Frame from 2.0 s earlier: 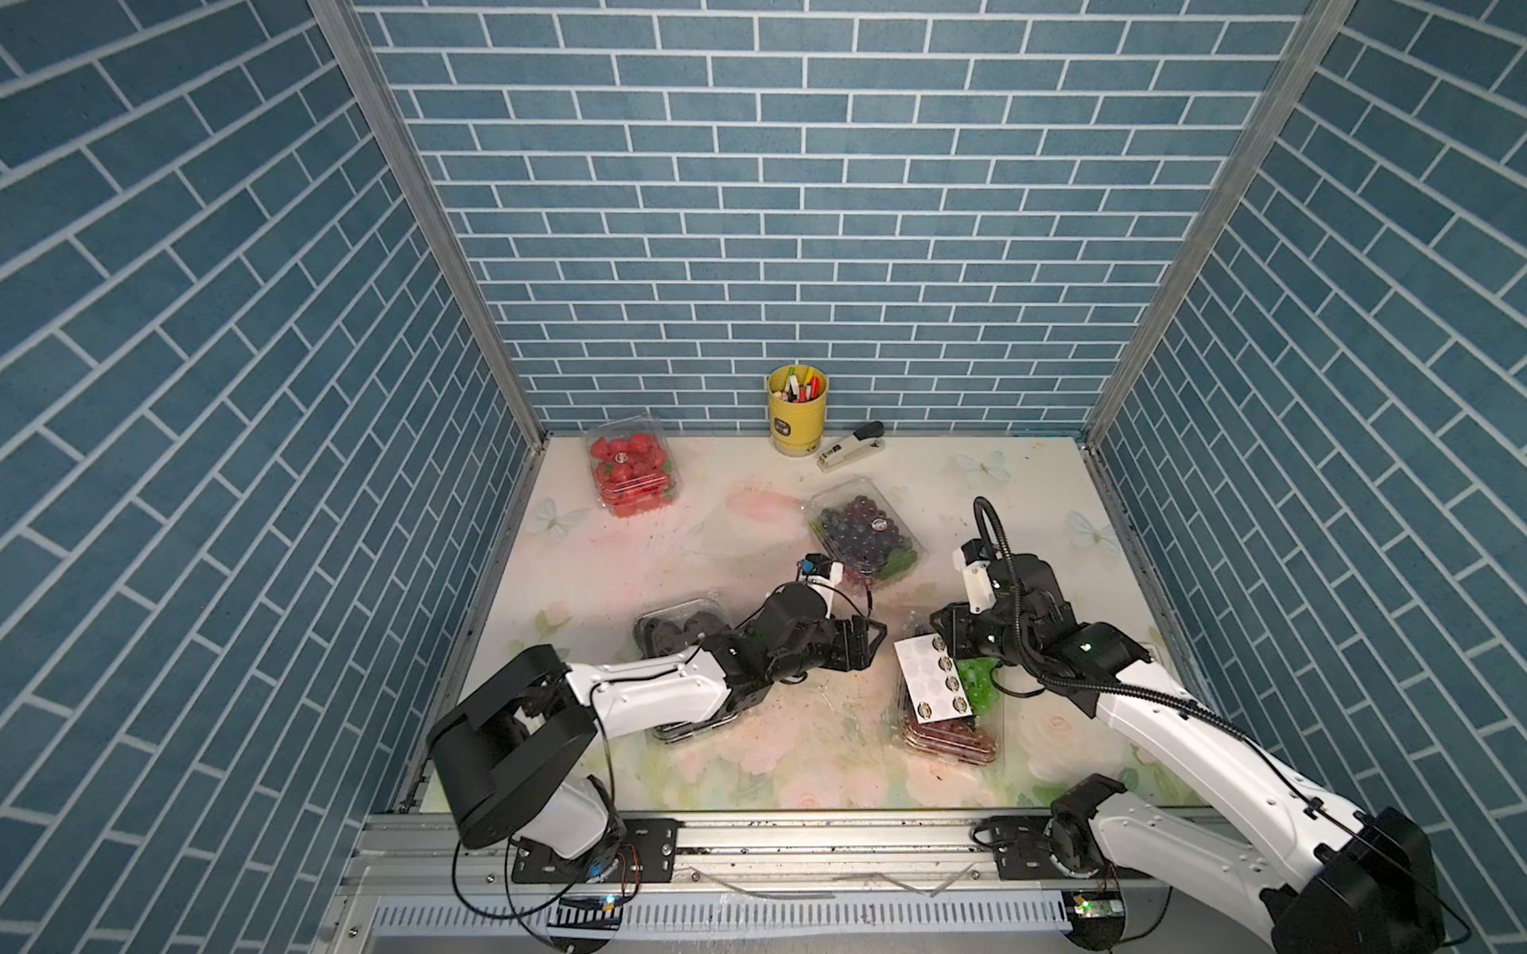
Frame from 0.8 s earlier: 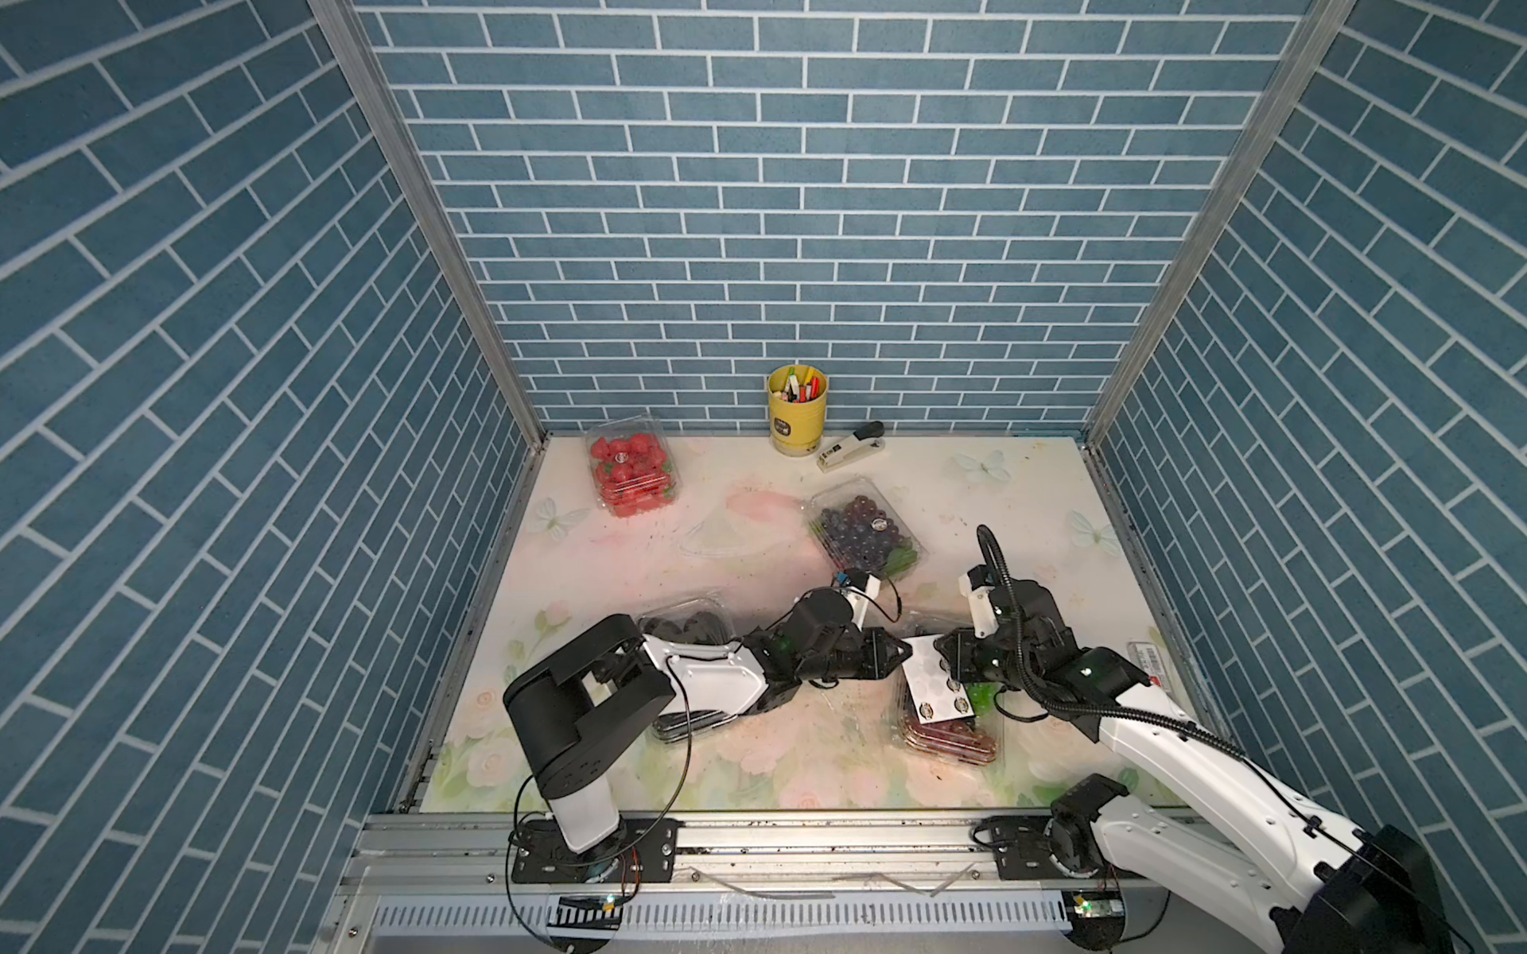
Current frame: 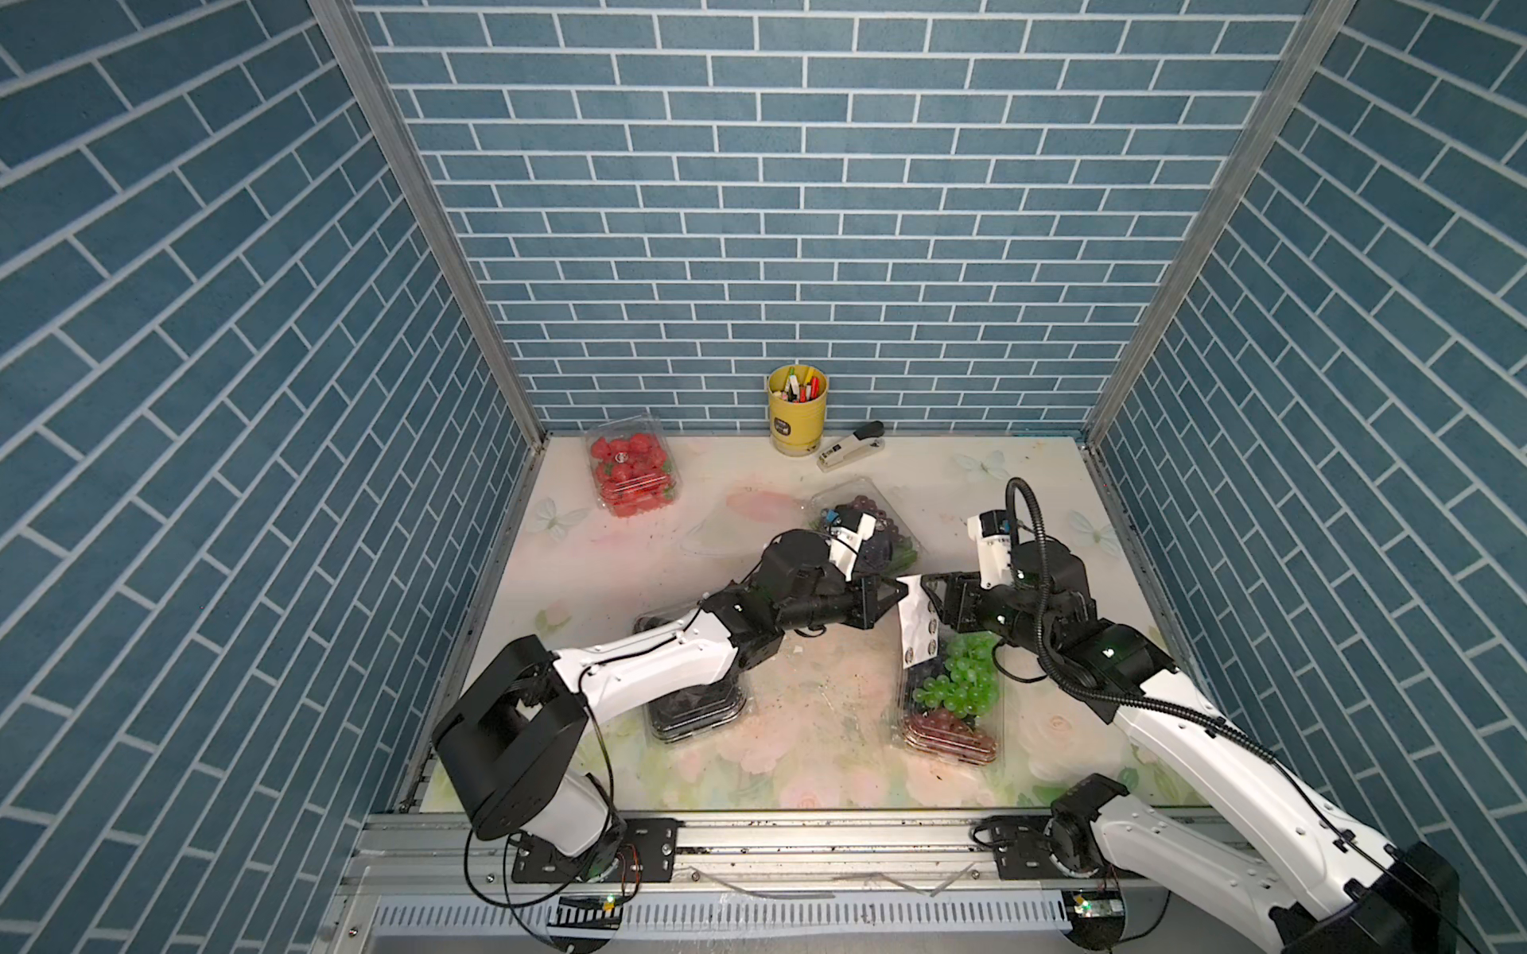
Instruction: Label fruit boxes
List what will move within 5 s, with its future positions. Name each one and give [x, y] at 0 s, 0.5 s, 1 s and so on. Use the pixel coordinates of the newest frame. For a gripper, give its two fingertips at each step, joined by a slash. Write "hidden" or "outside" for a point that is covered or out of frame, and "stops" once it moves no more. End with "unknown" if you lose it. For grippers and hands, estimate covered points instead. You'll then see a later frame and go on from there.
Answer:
white sticker sheet: [919, 622] [866, 541] [861, 525] [861, 502] [856, 488] [858, 482] [867, 474] [868, 472] stops
round fruit label sticker: [911, 656] [856, 577] [851, 563] [853, 542] [853, 528] [841, 518] [847, 508] [849, 506] [850, 506] [860, 506] [871, 506]
left gripper: [909, 587]/[907, 591] [854, 510]/[852, 518] [849, 496]/[848, 503] [847, 477]/[847, 483] [839, 462]/[839, 467] [836, 464]/[836, 469] [836, 487]/[833, 496] [850, 489]/[848, 499] [855, 494]/[855, 503] [867, 494]/[864, 501] [878, 491]/[876, 498]
right gripper: [921, 580]/[933, 608] [904, 518]/[923, 551] [883, 509]/[902, 538] [869, 501]/[877, 517] [868, 497]/[869, 506] [870, 497]/[873, 504] [878, 491]/[881, 498] stops

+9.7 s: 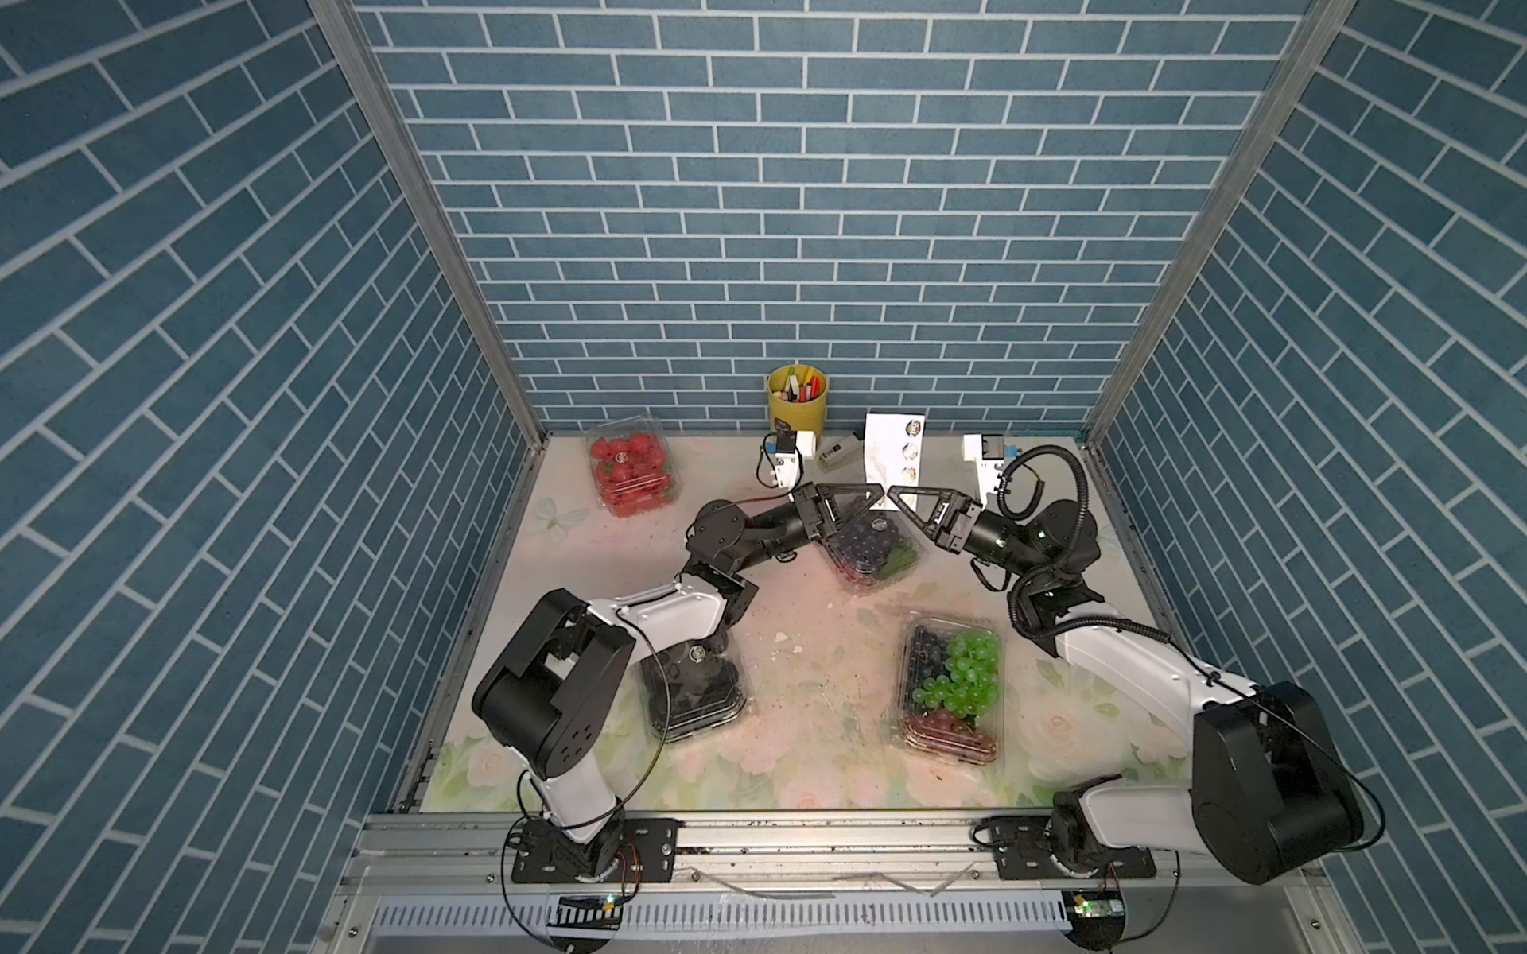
white sticker sheet: [892, 463] [894, 463] [895, 468] [895, 475] [895, 477] [895, 494] [895, 477] [893, 484] [890, 477] [888, 460] [888, 460]

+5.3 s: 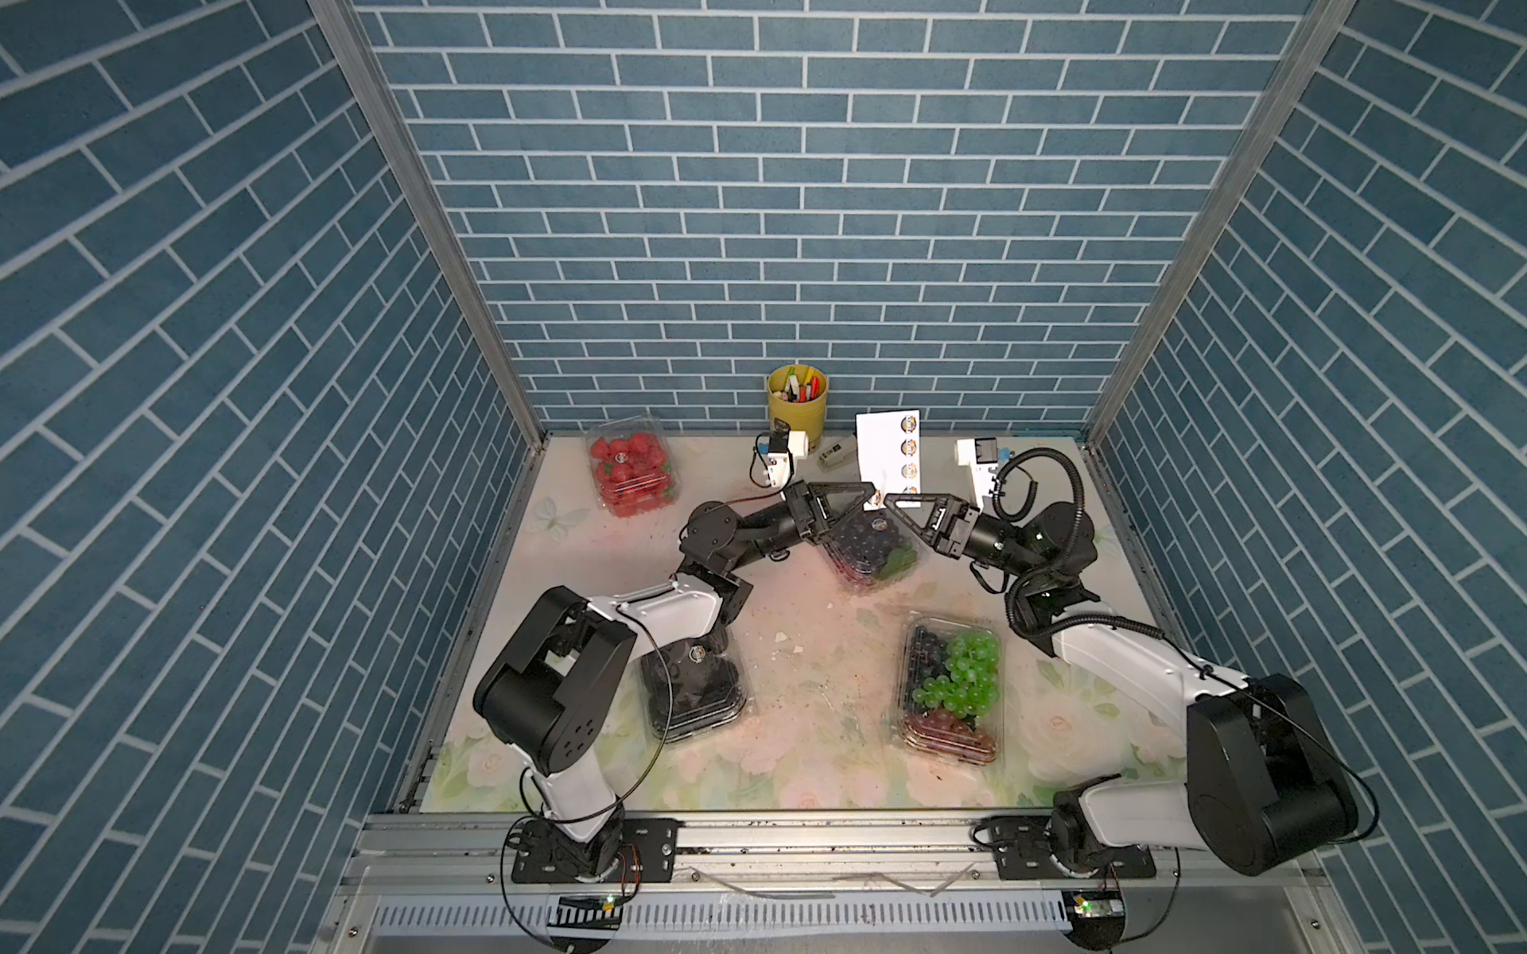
white sticker sheet: [888, 460] [888, 462] [888, 465] [888, 463] [888, 467] [888, 460] [888, 477] [888, 465] [891, 469] [881, 485] [870, 493]
left gripper: [876, 484]/[873, 494] [874, 486]/[873, 494] [869, 483]/[869, 492] [872, 482]/[872, 491] [881, 486]/[879, 495] [875, 481]/[875, 490] [883, 487]/[881, 497] [864, 483]/[866, 497] [852, 490]/[850, 505] [868, 529]/[863, 543] [879, 539]/[874, 553]
right gripper: [885, 494]/[885, 501] [885, 496]/[885, 503] [885, 496]/[885, 503] [885, 494]/[885, 501] [887, 494]/[887, 501] [886, 494]/[886, 501] [887, 494]/[887, 501] [886, 494]/[886, 501] [889, 500]/[890, 508] [883, 518]/[885, 525] [875, 524]/[877, 531]

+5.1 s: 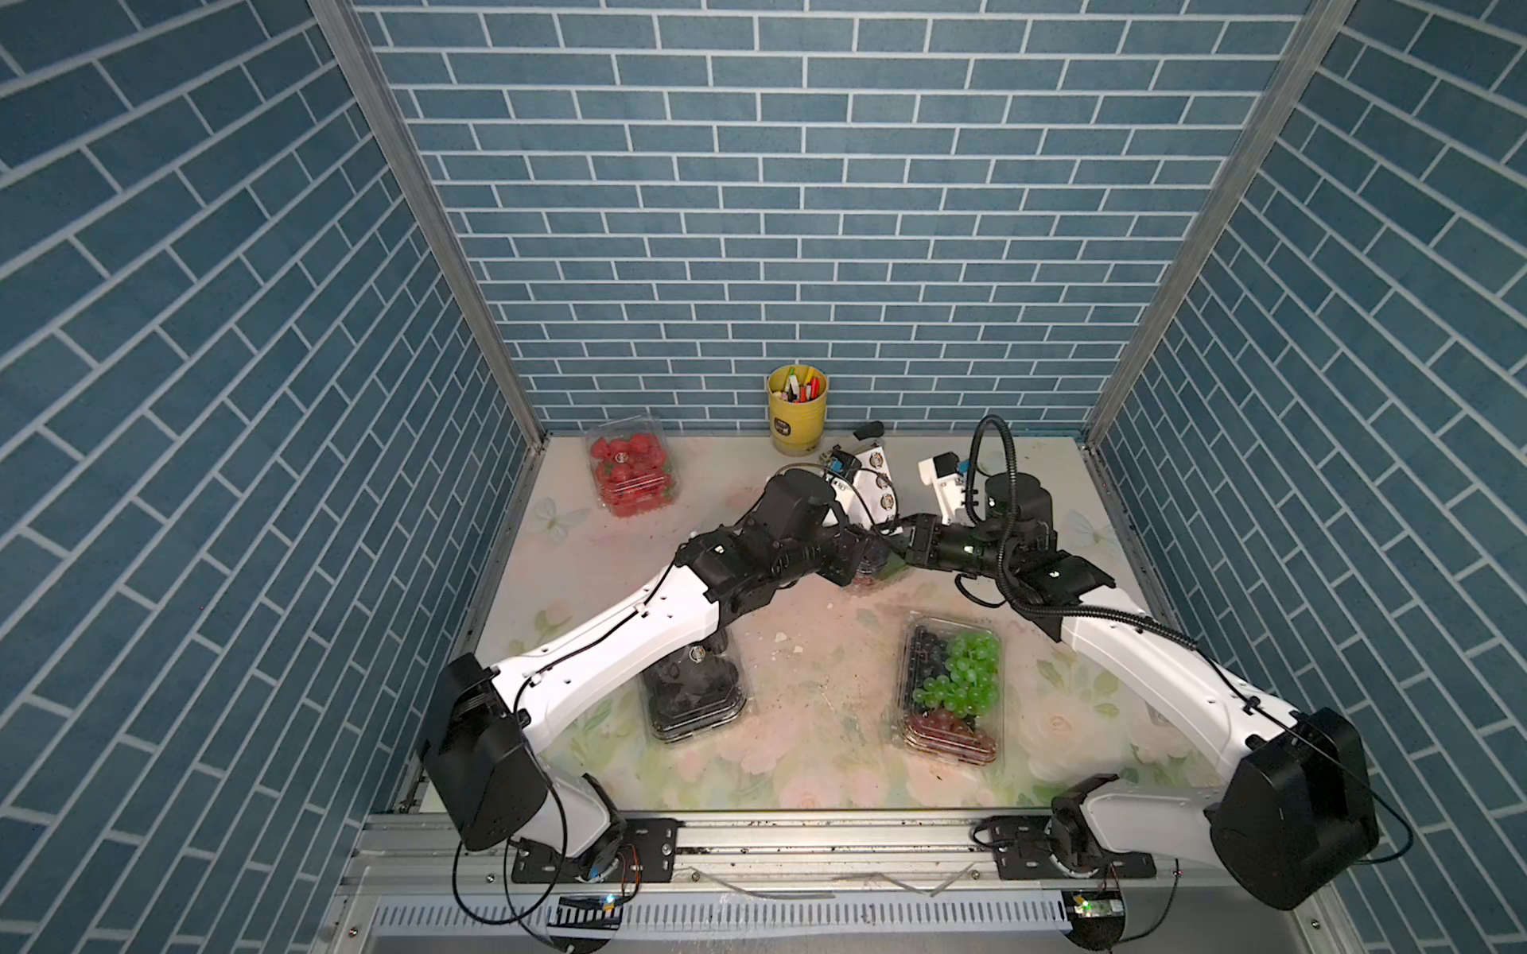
white sticker sheet: [868, 494] [868, 494] [869, 494] [871, 493] [871, 491] [871, 491] [871, 491] [871, 491] [882, 489] [948, 513] [1027, 564]
left gripper: [880, 539]/[876, 553] [878, 540]/[875, 554] [870, 534]/[868, 550] [874, 534]/[872, 547] [876, 534]/[873, 541] [876, 534]/[873, 541] [874, 533]/[872, 541] [866, 529]/[864, 537] [851, 543]/[848, 550] [875, 598]/[872, 604] [936, 685]/[931, 689]
right gripper: [873, 525]/[876, 532] [871, 525]/[873, 532] [871, 525]/[873, 532] [870, 524]/[873, 531] [868, 522]/[871, 529] [868, 522]/[871, 529] [868, 522]/[871, 529] [868, 520]/[871, 527] [883, 522]/[885, 529] [941, 545]/[942, 552] [1011, 600]/[1011, 607]

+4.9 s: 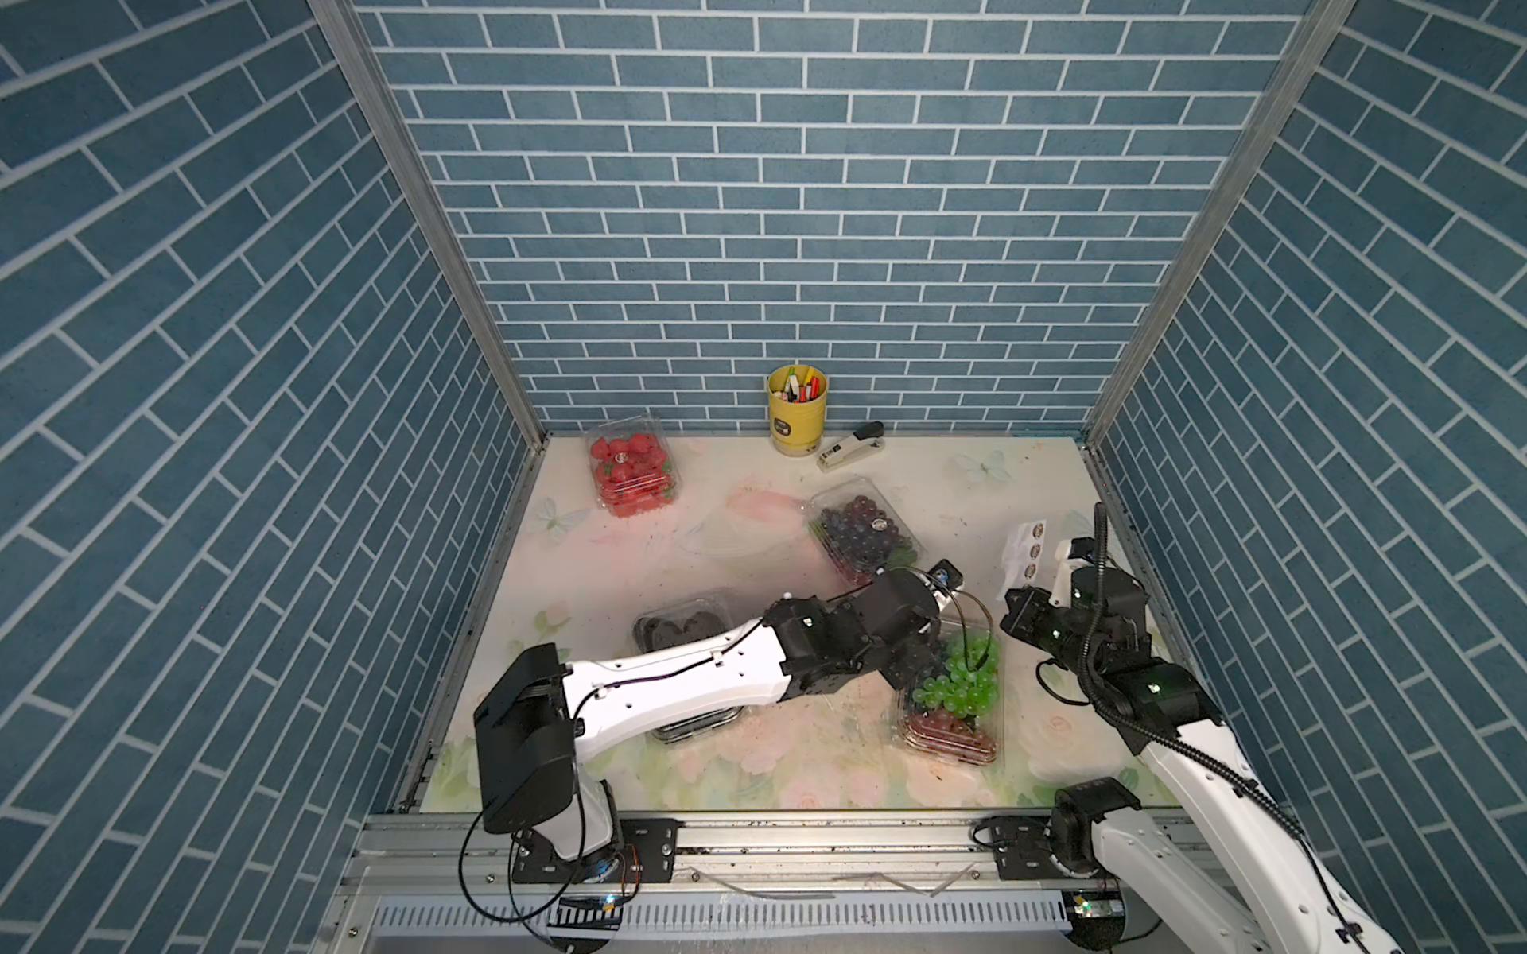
white sticker sheet: [1024, 558] [1038, 580] [1047, 595] [1045, 598] [1060, 604] [1093, 607] stops
left gripper: [931, 680]/[926, 684] [949, 698]/[944, 702] [962, 712]/[957, 714] [963, 715]/[959, 717] [965, 717]/[961, 719] [966, 716]/[962, 719] [964, 714]/[960, 716] [970, 711]/[963, 715] stops
right gripper: [1007, 594]/[1007, 601] [1021, 615]/[1021, 622] [1030, 630]/[1030, 637] [1029, 632]/[1029, 639] [1037, 636]/[1037, 644] [1058, 639]/[1058, 646] stops

